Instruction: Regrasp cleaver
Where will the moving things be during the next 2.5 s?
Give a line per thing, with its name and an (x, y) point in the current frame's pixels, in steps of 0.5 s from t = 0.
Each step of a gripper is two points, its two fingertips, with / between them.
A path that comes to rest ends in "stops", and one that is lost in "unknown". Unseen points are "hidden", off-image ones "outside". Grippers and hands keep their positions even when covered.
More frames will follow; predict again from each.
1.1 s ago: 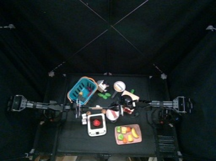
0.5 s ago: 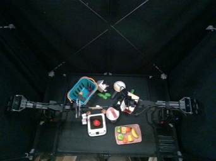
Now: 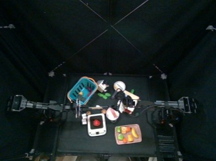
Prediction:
robot's right gripper: (110, 106)/(113, 99) (110, 108)/(112, 100) (109, 108)/(110, 100) (107, 110)/(108, 102) (105, 109)/(106, 104) (105, 109)/(105, 107)

